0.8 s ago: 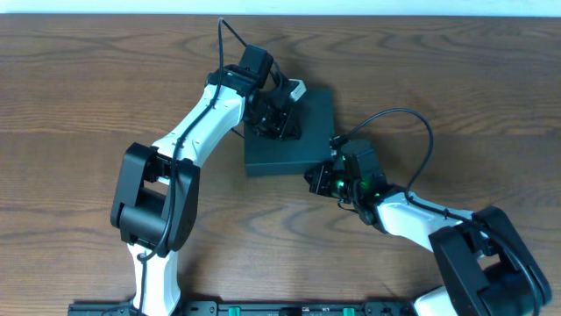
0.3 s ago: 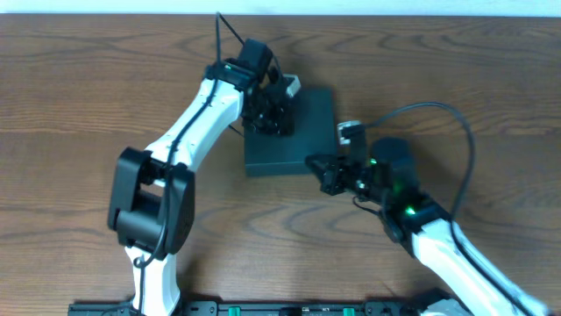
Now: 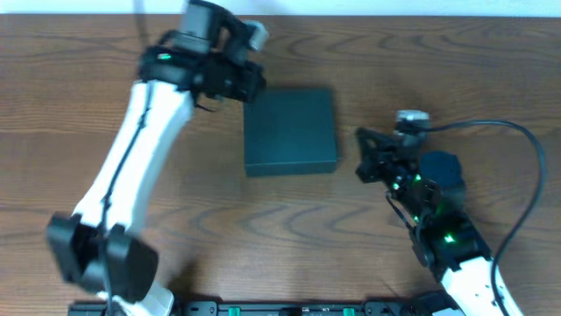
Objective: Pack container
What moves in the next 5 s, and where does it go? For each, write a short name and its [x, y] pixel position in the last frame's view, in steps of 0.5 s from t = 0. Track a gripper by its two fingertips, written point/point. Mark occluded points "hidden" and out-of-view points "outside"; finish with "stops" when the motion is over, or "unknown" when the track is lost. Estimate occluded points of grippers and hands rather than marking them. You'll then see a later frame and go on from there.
robot's left gripper: [259, 79]/[260, 79] [174, 62]/[212, 57] [170, 63]/[215, 57] [168, 67]/[213, 61] [144, 50]/[192, 47] [117, 39]/[173, 49] [77, 103]/[139, 108] [98, 181]/[154, 177] [120, 205]/[167, 196] [127, 212]/[170, 201] [131, 213]/[173, 202]
robot's right gripper: [362, 130]/[362, 130] [383, 123]/[425, 136] [383, 136]/[426, 149] [383, 155]/[426, 167] stops

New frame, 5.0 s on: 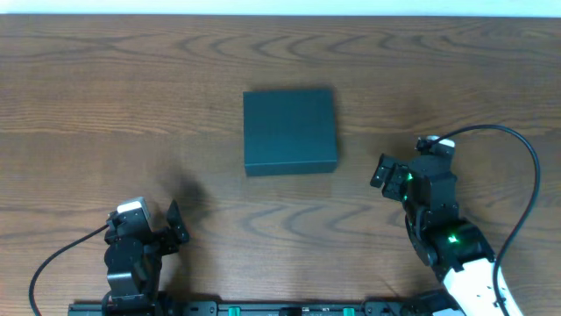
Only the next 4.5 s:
robot's right gripper: [383, 156]/[426, 169] [383, 156]/[426, 169] [383, 156]/[426, 169] [414, 167]/[459, 186] [433, 196]/[474, 220] stops

